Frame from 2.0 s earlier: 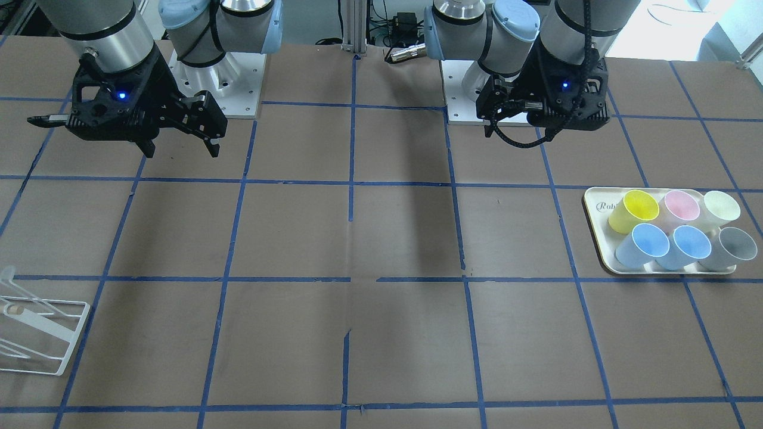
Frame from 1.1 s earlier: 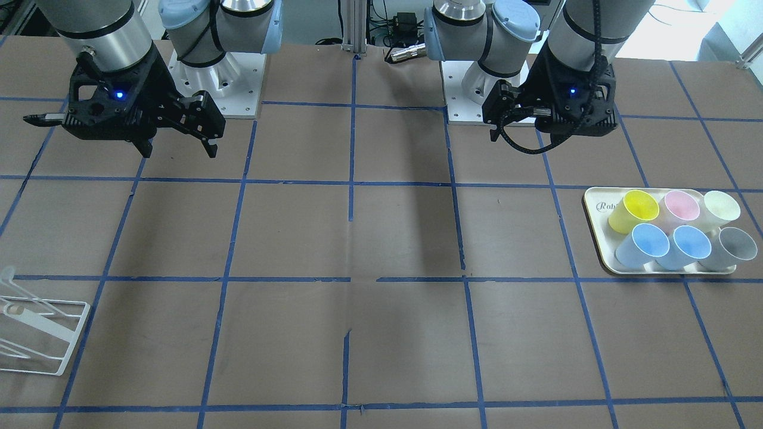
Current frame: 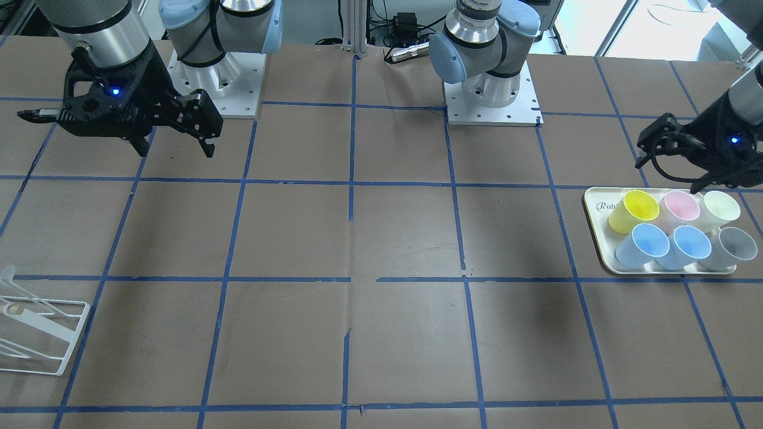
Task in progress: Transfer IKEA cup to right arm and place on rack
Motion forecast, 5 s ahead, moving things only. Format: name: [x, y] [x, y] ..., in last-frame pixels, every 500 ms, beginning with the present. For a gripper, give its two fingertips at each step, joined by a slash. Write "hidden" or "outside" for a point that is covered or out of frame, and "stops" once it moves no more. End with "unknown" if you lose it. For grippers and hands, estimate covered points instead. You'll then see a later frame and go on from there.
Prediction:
light blue cup: [641, 245] [641, 245] [641, 245] [641, 245] [641, 245] [641, 245] [641, 245] [640, 242] [639, 239] [604, 231] [546, 221]
robot's left gripper: [688, 190]/[637, 167] [710, 227]/[665, 197] [707, 262]/[667, 228] [689, 274]/[656, 242] [681, 276]/[650, 244] [674, 275]/[646, 245] [673, 270]/[648, 244] [653, 258]/[648, 253] [652, 254]/[651, 253] [644, 252]/[643, 251] [594, 249]/[593, 248]

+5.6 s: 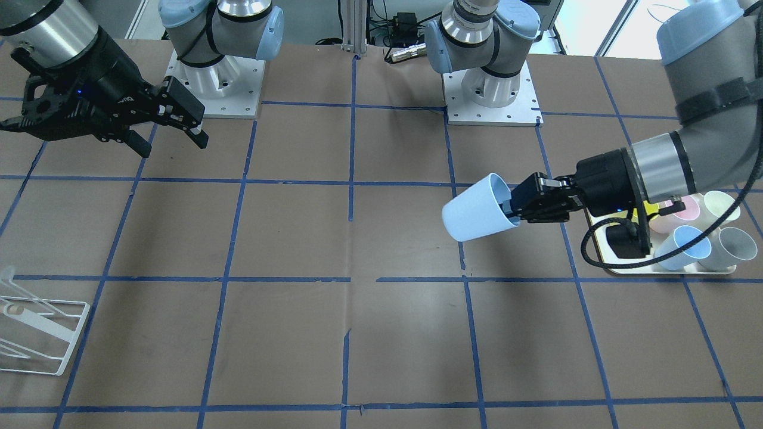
light blue cup: [479, 209] [399, 174] [323, 141] [319, 127] [315, 114] [304, 110] [294, 105] stops
robot's left gripper: [486, 217]/[485, 216] [393, 178]/[393, 178] [324, 150]/[324, 150] [318, 144]/[318, 143] [308, 121]/[308, 120] [289, 113]/[289, 112] stops
robot's right gripper: [204, 143]/[153, 152] [235, 116]/[202, 142] [257, 69]/[242, 113] [259, 70]/[258, 116] [247, 83]/[253, 126] [240, 81]/[252, 126] [242, 83]/[253, 128] [247, 82]/[257, 127] [260, 78]/[267, 123] [274, 74]/[279, 119] [279, 81]/[282, 114]

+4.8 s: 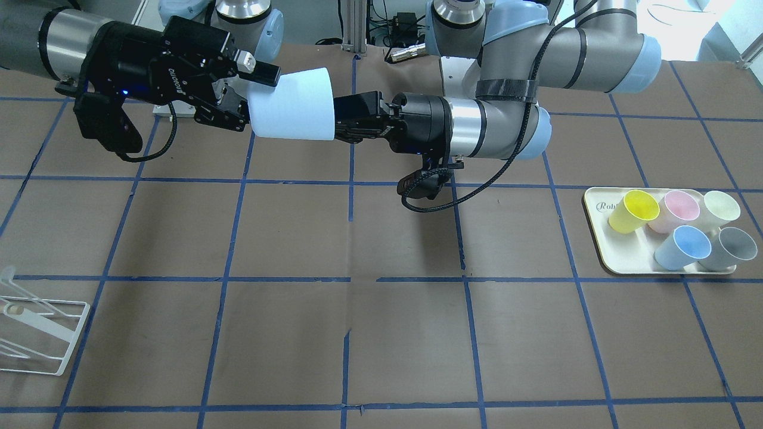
light blue cup: [292, 105] [290, 103] [268, 122] [234, 153] [194, 184] [92, 206] [45, 237] [14, 262] [19, 271] [25, 281] [25, 284]
robot's left gripper: [289, 113]/[289, 112] [288, 115]/[290, 108] [310, 121]/[320, 102] [384, 149]/[383, 137] [492, 146]/[460, 143] [564, 121]/[518, 126] [551, 136]/[500, 140] [538, 140]/[486, 139] stops
robot's right gripper: [278, 79]/[282, 117] [277, 80]/[281, 114] [266, 83]/[270, 117] [247, 107]/[242, 137] [199, 169]/[171, 181] [108, 195]/[67, 195] [24, 229]/outside [8, 250]/outside [14, 264]/outside [18, 280]/outside [24, 268]/outside

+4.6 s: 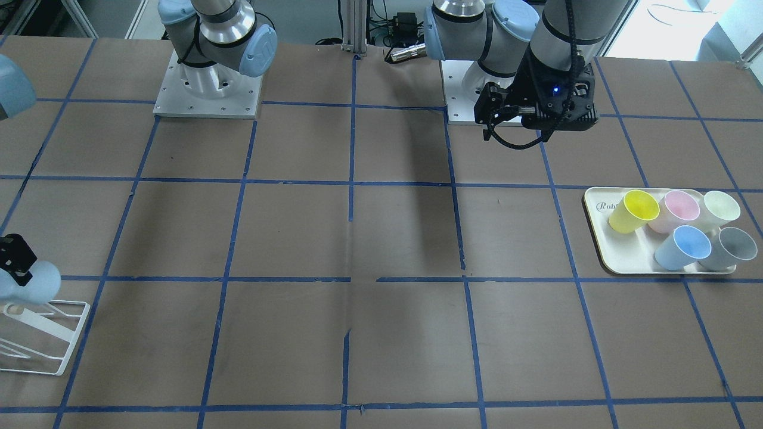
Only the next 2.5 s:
robot's right gripper: [21, 280]/outside [24, 257]/outside [50, 183]/outside [103, 136]/[37, 136] [175, 127]/[110, 128] [212, 136]/[150, 137]

